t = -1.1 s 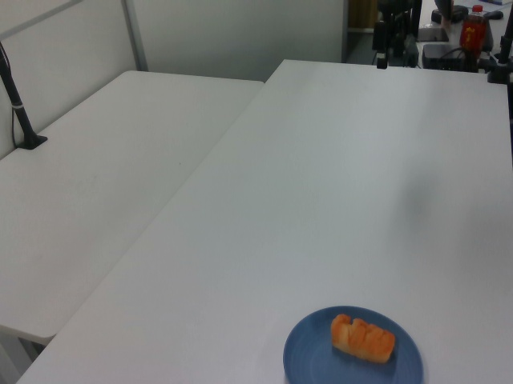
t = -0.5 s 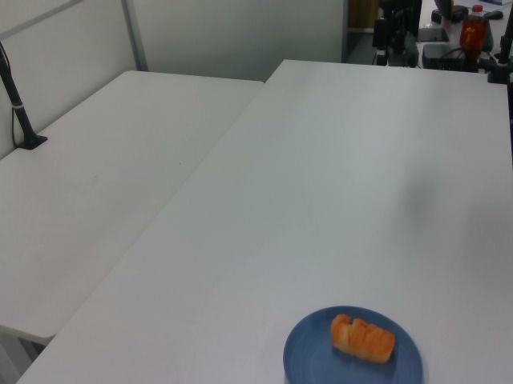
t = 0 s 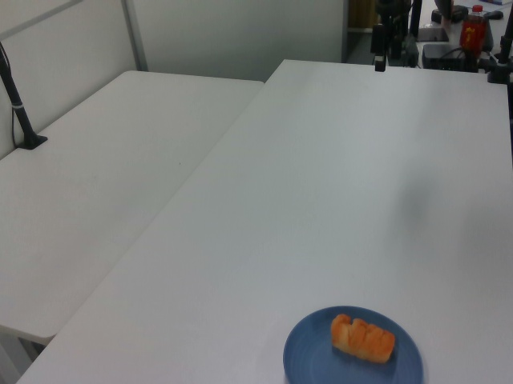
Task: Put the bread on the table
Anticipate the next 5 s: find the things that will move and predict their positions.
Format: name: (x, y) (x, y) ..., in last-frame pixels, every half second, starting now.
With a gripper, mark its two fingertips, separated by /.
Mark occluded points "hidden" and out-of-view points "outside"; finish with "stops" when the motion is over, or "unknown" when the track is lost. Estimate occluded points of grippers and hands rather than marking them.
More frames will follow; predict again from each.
golden bread roll: (363, 339) (363, 339) (363, 339) (363, 339) (363, 339) (363, 339) (363, 339) (363, 338) (359, 333) (355, 294) (354, 208)
gripper: (395, 60)/(381, 72) (380, 79)/(371, 92) (381, 124)/(376, 141) (361, 217)/(355, 242) (375, 274)/(368, 309) (374, 301)/(365, 337) (374, 312)/(365, 348) (372, 322)/(366, 348) (370, 329)/(366, 343) (356, 298)/(352, 310) (362, 205)/(358, 214)

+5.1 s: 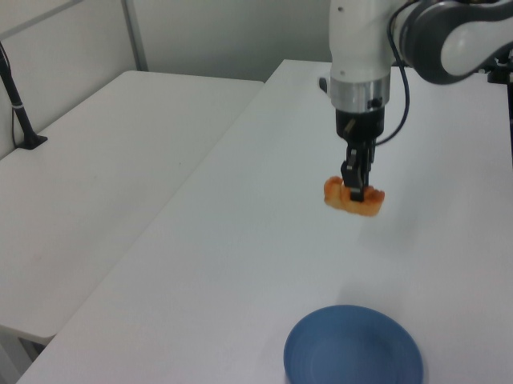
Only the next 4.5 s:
golden bread roll: (354, 197) (360, 140) (380, 100) (404, 90) (414, 97) (415, 102) stops
gripper: (362, 195)/(357, 205) (362, 134)/(358, 142) (387, 86)/(384, 92) (411, 87)/(408, 93) (421, 93)/(419, 99) (422, 97)/(419, 104) (425, 83)/(419, 98) (411, 62)/(400, 75) (388, 77)/(372, 92) (386, 90)/(370, 106)

